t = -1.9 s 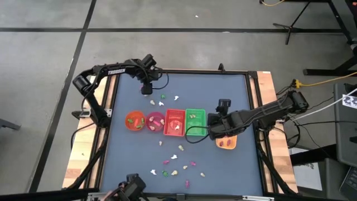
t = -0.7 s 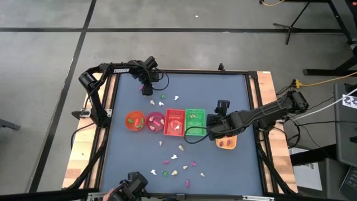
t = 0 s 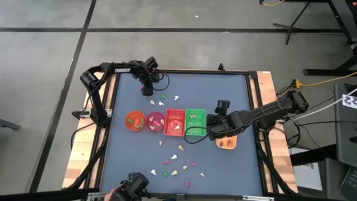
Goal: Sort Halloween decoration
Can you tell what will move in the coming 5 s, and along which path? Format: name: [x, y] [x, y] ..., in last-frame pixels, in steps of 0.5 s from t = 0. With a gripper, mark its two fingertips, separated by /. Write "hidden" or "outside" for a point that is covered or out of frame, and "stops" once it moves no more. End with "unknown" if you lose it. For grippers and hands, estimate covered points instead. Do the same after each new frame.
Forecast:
robot's left gripper: [152, 85]/[152, 89] [152, 86]/[152, 89] [152, 87]/[152, 89] [151, 87]/[152, 88] [152, 85]/[152, 87] [157, 93]/[157, 94] [161, 98]/[161, 99] [170, 96]/[170, 97] [179, 112]/[179, 114] [175, 122]/[174, 124] [176, 122]/[175, 127]

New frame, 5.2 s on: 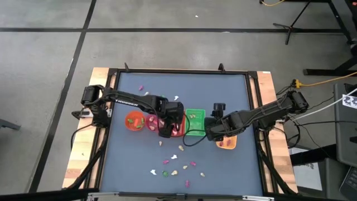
robot's left gripper: [176, 122]/[175, 128] [170, 133]/[168, 139] [163, 141]/[160, 147] [163, 143]/[160, 149] [163, 139]/[160, 145] [164, 141]/[160, 146] [163, 141]/[160, 146] stops

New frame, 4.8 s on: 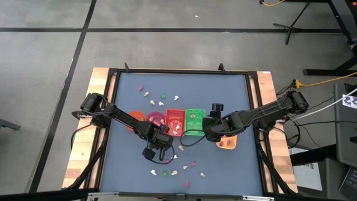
robot's left gripper: [161, 143]/[161, 144] [161, 144]/[160, 145] [169, 143]/[169, 144] [187, 134]/[187, 135] [195, 130]/[194, 131] [196, 125]/[195, 129] [197, 124]/[195, 130] [187, 136]/[185, 142] [167, 163]/[164, 169] [158, 172]/[154, 177] [156, 171]/[152, 177]

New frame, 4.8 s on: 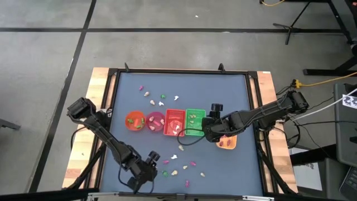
white ghost decoration: hidden hidden [153, 172] [153, 172] [153, 172] [153, 172] [153, 172] hidden hidden hidden [179, 128]
robot's left gripper: [156, 172]/[152, 178] [155, 169]/[152, 174] [156, 170]/[152, 175] [156, 171]/[153, 175] [155, 171]/[154, 174] [155, 171]/[154, 173] [158, 169]/[157, 171] [169, 151]/[168, 153] [176, 129]/[176, 131] [176, 123]/[177, 125] [176, 118]/[177, 124]
robot's right gripper: [206, 123]/[207, 116] [206, 123]/[207, 116] [206, 123]/[207, 116] [206, 123]/[207, 116] [206, 123]/[207, 116] [206, 123]/[207, 116] [206, 123]/[207, 116] [206, 123]/[207, 116] [206, 123]/[207, 116] [206, 124]/[206, 117] [204, 133]/[204, 126]

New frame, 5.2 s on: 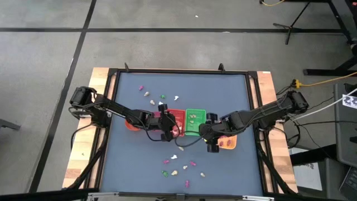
robot's right gripper: [203, 139]/[203, 131] [205, 152]/[207, 145] [203, 178]/[203, 170] [201, 182]/[202, 175] [201, 178]/[201, 171] [201, 178]/[202, 170] [201, 177]/[202, 170] [201, 177]/[202, 170] [201, 177]/[202, 170] [201, 174]/[202, 172] [200, 165]/[200, 163]

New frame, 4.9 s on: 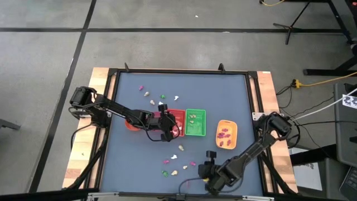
robot's right gripper: [201, 170]/[201, 168] [199, 145]/[199, 143] [198, 127]/[198, 125] [199, 128]/[200, 124] [199, 130]/[200, 122] [203, 138]/[203, 130] [201, 160]/[203, 152] [196, 171]/[197, 162] [194, 168]/[195, 160] stops

